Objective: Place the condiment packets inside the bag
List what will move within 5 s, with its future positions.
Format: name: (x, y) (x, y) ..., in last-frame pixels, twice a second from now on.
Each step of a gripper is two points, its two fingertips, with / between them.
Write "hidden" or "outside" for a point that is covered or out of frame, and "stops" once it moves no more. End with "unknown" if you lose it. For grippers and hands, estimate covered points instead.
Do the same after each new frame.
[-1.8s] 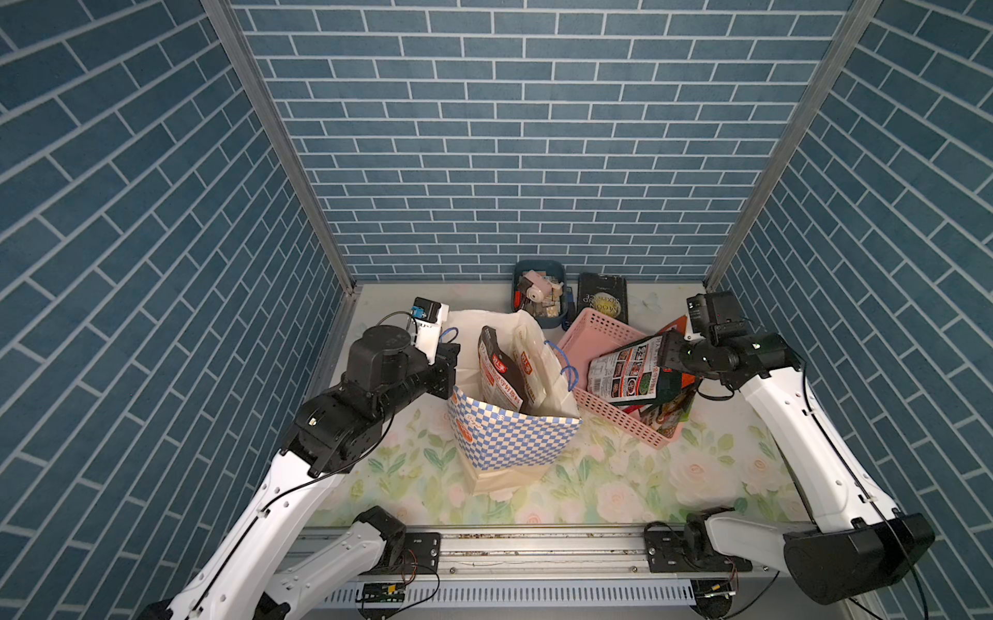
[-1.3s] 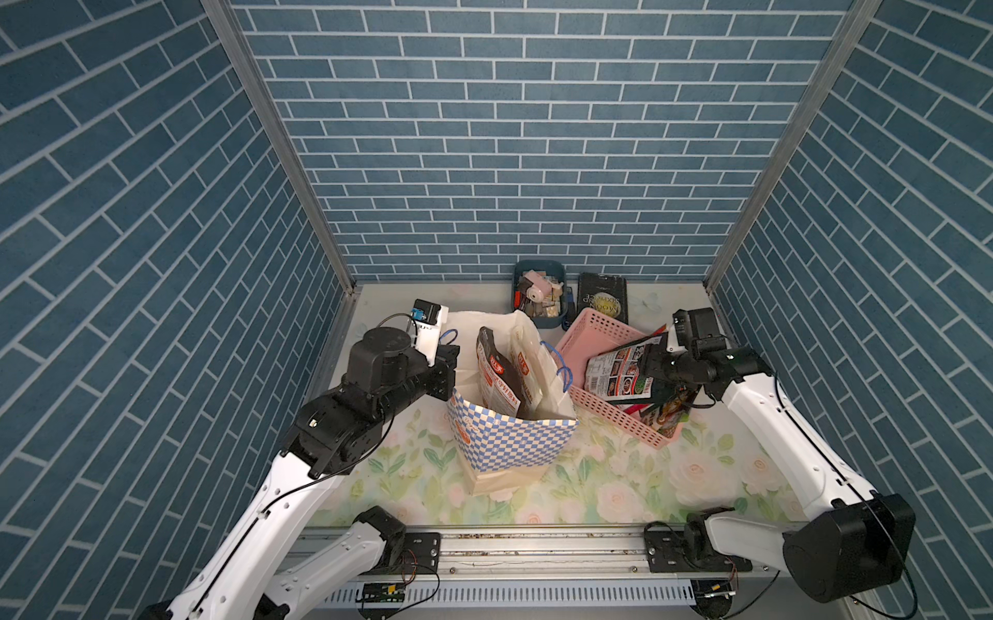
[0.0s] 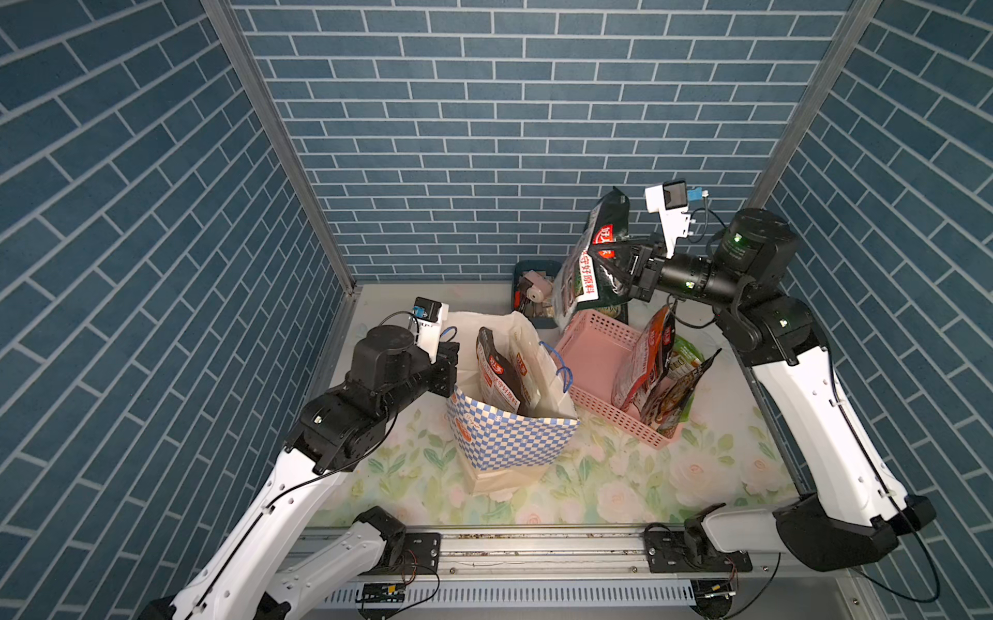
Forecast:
dark green packet with red logo: (591, 260) (561, 281) (530, 302) (500, 322) (497, 310) (494, 321) (487, 339) (484, 350) (484, 374) stops
right gripper: (590, 251)/(593, 246) (554, 271)/(557, 266) (518, 290)/(521, 286) (482, 310)/(486, 305) (481, 295)/(484, 291) (476, 309)/(479, 304) (476, 326)/(479, 321) (472, 335)/(475, 330) (479, 336)/(476, 321) (627, 321)/(627, 301) (628, 335)/(635, 317)

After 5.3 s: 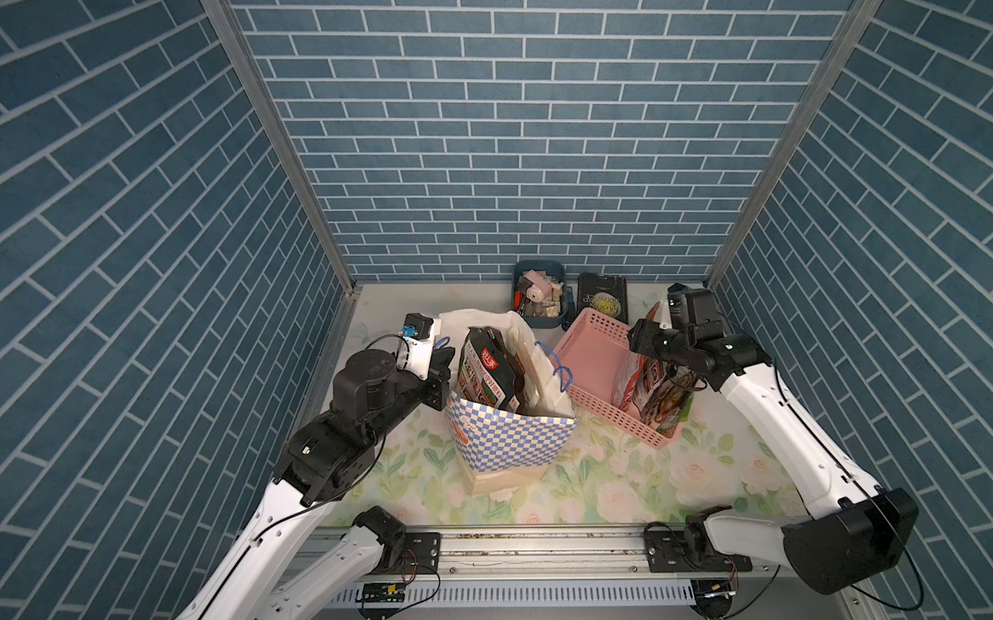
orange packet: (638, 366) (639, 366) (587, 338) (535, 310) (494, 294) (495, 320) (493, 340) (485, 342) (482, 347) (478, 352) (478, 367)
right gripper: (628, 344)/(639, 327) (636, 358)/(639, 353) (589, 336)/(592, 332) (542, 315)/(545, 311) (506, 302)/(509, 299) (510, 325)/(513, 322) (498, 340)/(501, 337) (484, 336)/(487, 333) (476, 335)/(479, 332) (469, 334)/(472, 331) (465, 333)/(466, 327)

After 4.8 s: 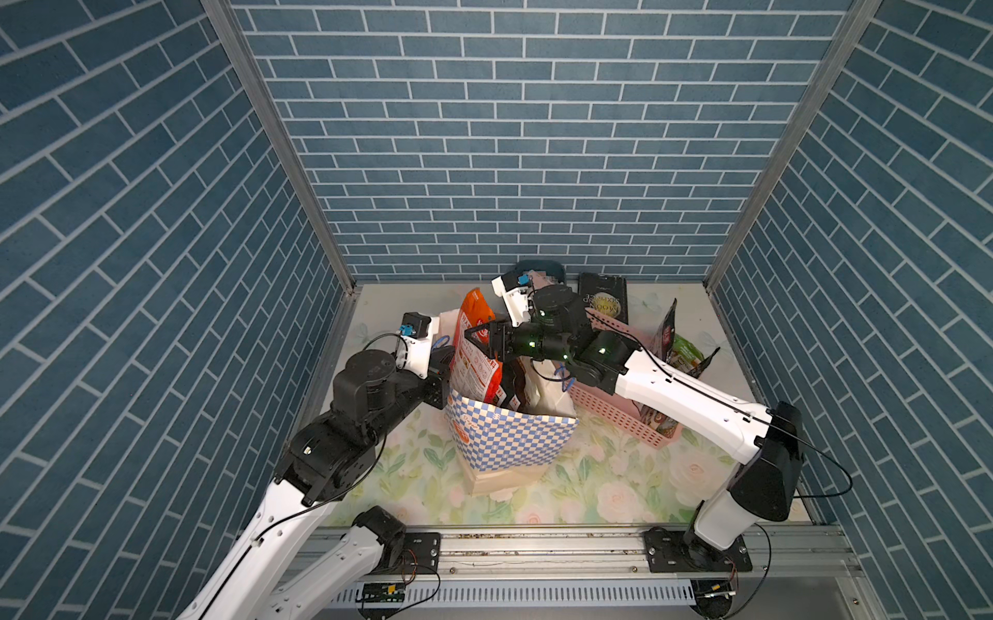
orange packet: (476, 355) (479, 384) (482, 381) (480, 382) (478, 384) (478, 384) (478, 384) (482, 384) (489, 384) stops
dark packet with green and white label: (653, 369) (653, 369) (653, 369) (654, 369) (654, 355) (634, 294) (545, 285) (499, 308) (486, 321) stops
right gripper: (464, 333)/(467, 330) (467, 333)/(466, 322) (573, 324)/(580, 309) (659, 345)/(668, 332) (659, 339)/(662, 335) (625, 286)/(628, 283) (538, 276)/(541, 273) (488, 303)/(491, 299) (468, 312)/(471, 309) stops

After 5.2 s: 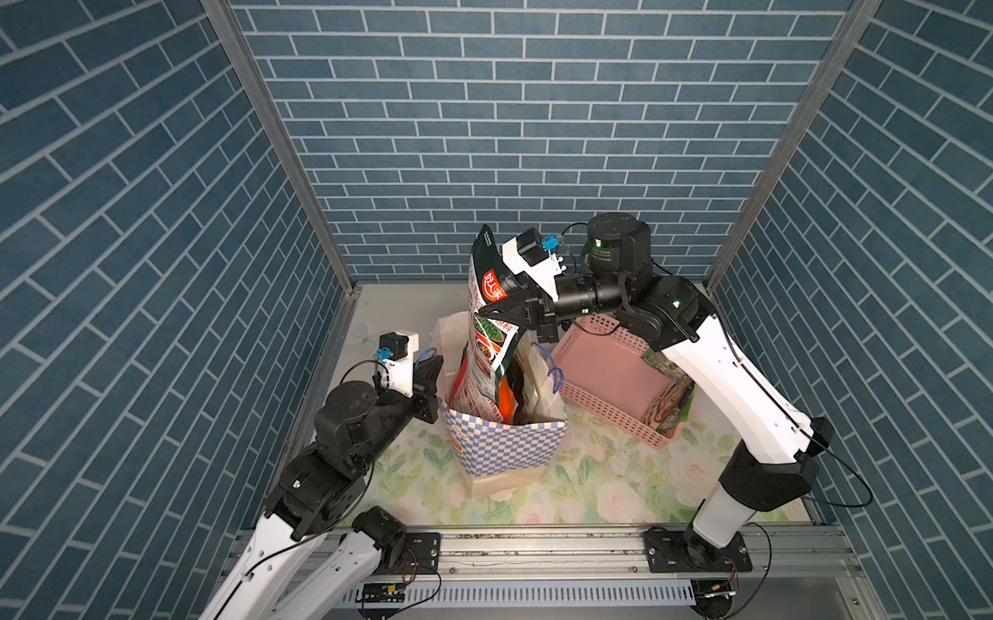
dark packet with green and white label: (492, 322) (467, 326) (466, 344) (464, 364) (458, 392) (461, 392) (462, 391) (469, 372) stops
right gripper: (478, 313)/(481, 310) (459, 321)/(462, 318) (460, 332)/(463, 328) (465, 343)/(467, 336) (486, 350)/(482, 336) (466, 391)/(464, 378) (462, 384)/(462, 377) (467, 347)/(469, 343) (467, 335)/(469, 329) (571, 315)/(571, 302) (677, 361)/(685, 347)

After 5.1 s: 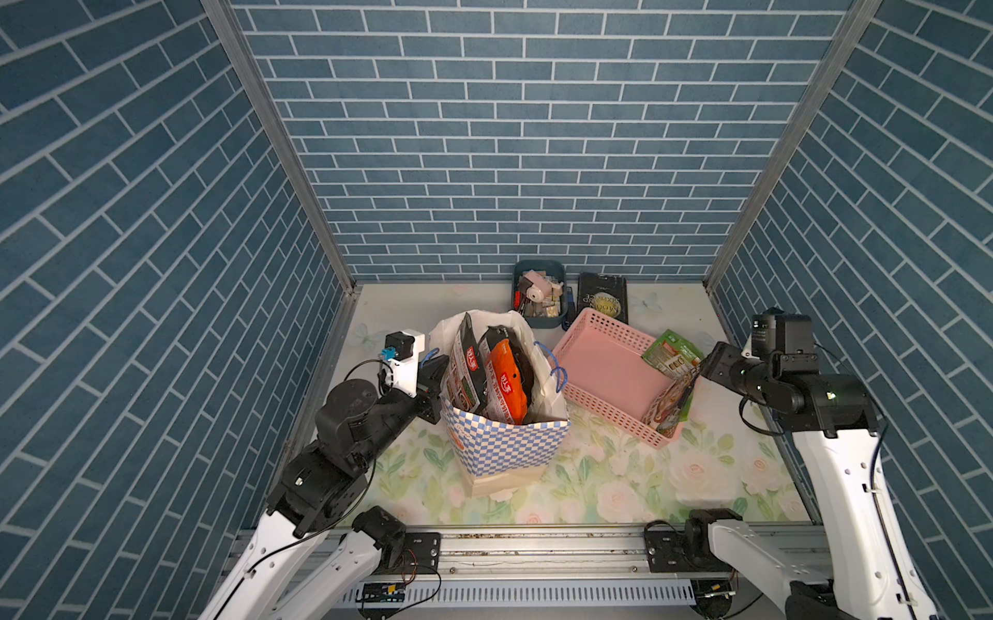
dark packet with green and white label: (466, 369) (465, 370) (464, 370) (460, 372) (458, 373) (453, 381) stops
purple and yellow packet: (675, 395) (678, 391) (682, 387) (654, 309) (576, 323) (519, 388) (504, 410) (497, 421) (493, 428) hidden hidden
right gripper: (697, 374)/(708, 360) (692, 371)/(700, 361) (688, 368)/(692, 362) (659, 309)/(662, 304) (582, 327)/(585, 322) (529, 377)/(531, 372) (511, 398)/(512, 393) (500, 411)/(500, 405) (520, 417)/(520, 410) (586, 412)/(588, 405) (652, 407)/(656, 400)

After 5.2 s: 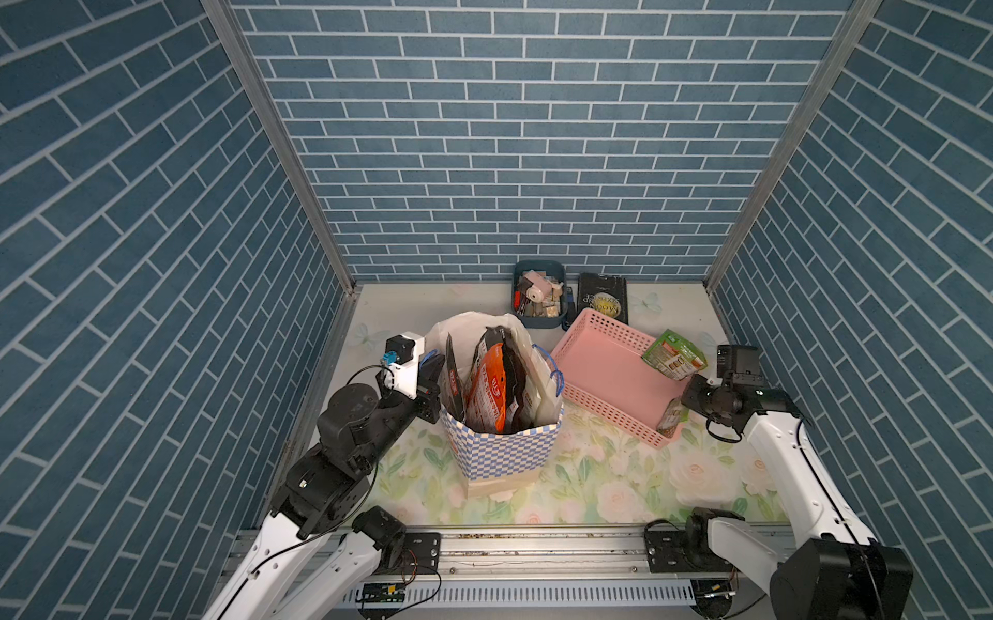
small light green packet: (675, 411) (673, 349) (597, 304) (507, 323) (486, 359) (490, 363) (481, 385) (461, 415) stops
right gripper: (678, 405)/(683, 398) (674, 346)/(677, 341) (607, 302)/(610, 298) (513, 319)/(516, 316) (492, 354)/(495, 351) (489, 358)/(493, 355) (492, 356)/(493, 347) (509, 352)/(508, 338) (568, 353)/(569, 341) (627, 354)/(629, 344) (663, 355)/(666, 346)

